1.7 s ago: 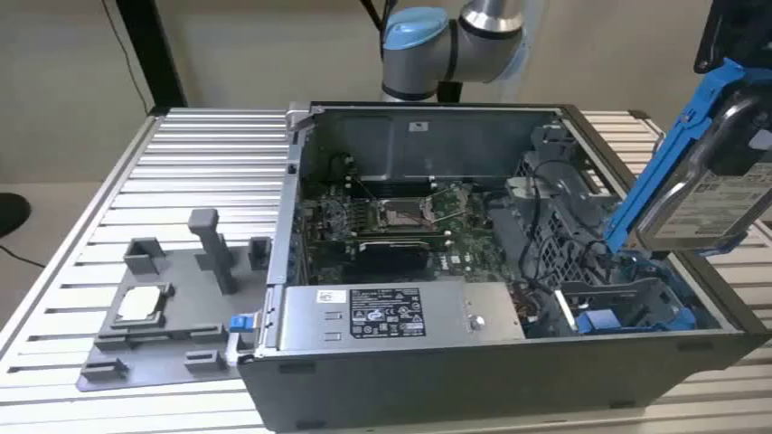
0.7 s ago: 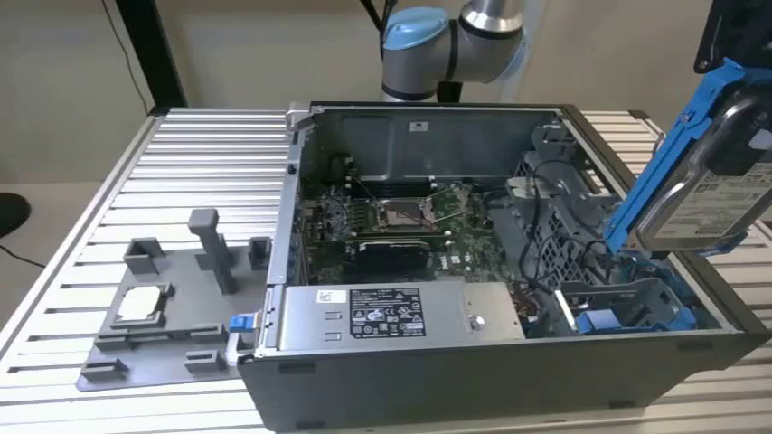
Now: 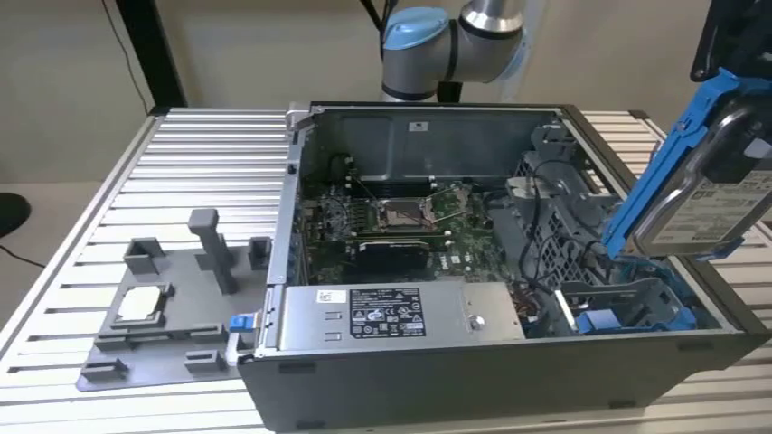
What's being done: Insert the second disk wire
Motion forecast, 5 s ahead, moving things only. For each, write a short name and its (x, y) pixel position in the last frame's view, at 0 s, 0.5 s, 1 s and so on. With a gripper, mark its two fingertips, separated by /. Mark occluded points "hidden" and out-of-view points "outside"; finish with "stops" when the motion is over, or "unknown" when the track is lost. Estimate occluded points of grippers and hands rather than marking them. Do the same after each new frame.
hard drive in blue caddy: (715, 176) (705, 187) (696, 195) (690, 202) (685, 209) (679, 215) (673, 222) (670, 224) (667, 226) (664, 229) (661, 231)
gripper: (705, 162)/(705, 162) (698, 173)/(698, 173) (686, 184)/(686, 184) (680, 196)/(680, 196) (674, 205)/(674, 205) (669, 211)/(669, 211) (668, 211)/(668, 211) (666, 214)/(666, 214) (662, 216)/(662, 216) (657, 217)/(657, 217) (654, 219)/(654, 219)

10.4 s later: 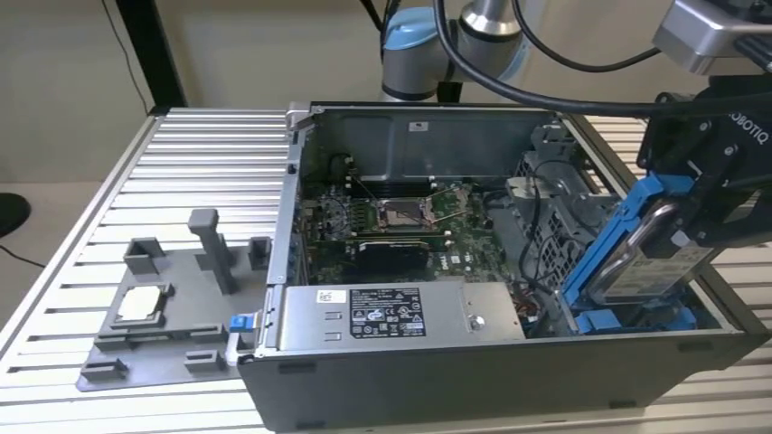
hard drive in blue caddy: (651, 245) (651, 247) (649, 248) (647, 251) (631, 275) (616, 299) (603, 318) stops
gripper: (647, 236)/(647, 236) (647, 237)/(647, 237) (644, 240)/(644, 240) (642, 243)/(642, 243) (626, 197)/(682, 276) (626, 196)/(681, 276) (619, 193)/(672, 270) (612, 190)/(662, 264) stops

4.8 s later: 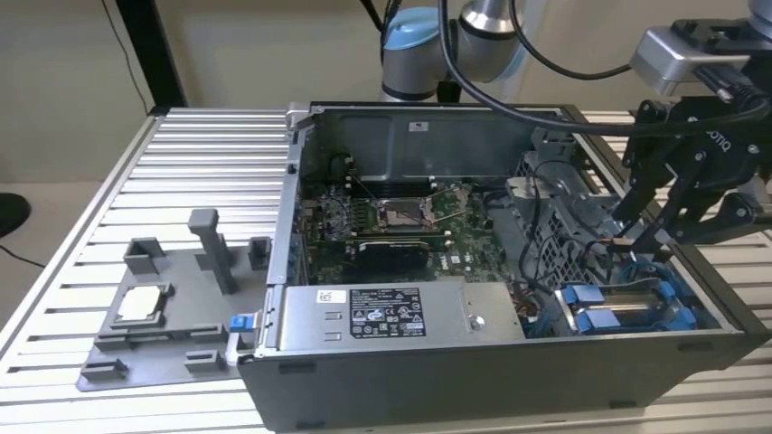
gripper: (617, 188)/(666, 260) (618, 188)/(667, 260) (621, 188)/(668, 260) (623, 190)/(665, 262) (623, 192)/(662, 264) (623, 194)/(657, 265) (621, 195)/(653, 265) (617, 197)/(649, 267) stops

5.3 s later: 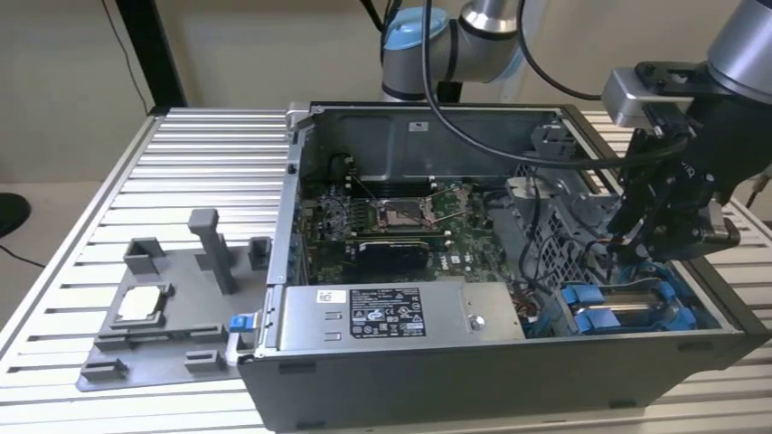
gripper: (614, 204)/(645, 273) (614, 205)/(644, 273) (614, 204)/(644, 273) (615, 203)/(645, 272) (622, 243)/(622, 243) (622, 242)/(622, 242) (622, 242)/(622, 242) (626, 242)/(626, 242) (626, 243)/(626, 243) (630, 245)/(630, 245) (633, 251)/(633, 251)

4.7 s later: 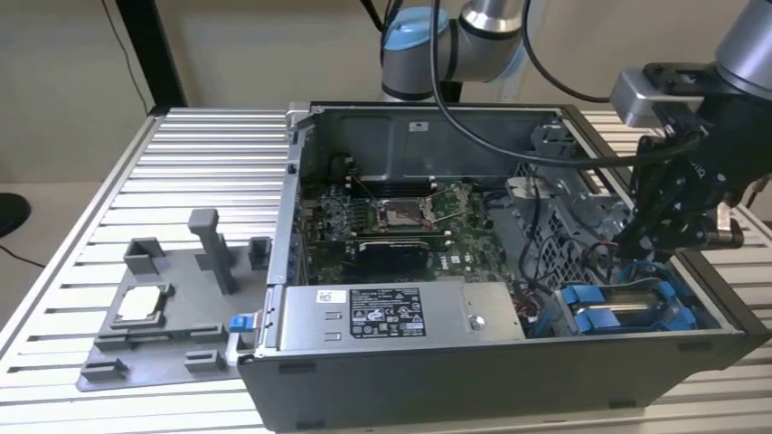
disk cable with black connector: (630, 251) (631, 254) (636, 257) (642, 259) (643, 262) (644, 265) (645, 268) (645, 273) stops
gripper: (631, 248)/(631, 248) (634, 252)/(634, 252) (638, 254)/(638, 254) (644, 256)/(644, 256) (645, 258)/(645, 258) (646, 262)/(646, 262) (649, 268)/(649, 268) (649, 272)/(649, 272) stops

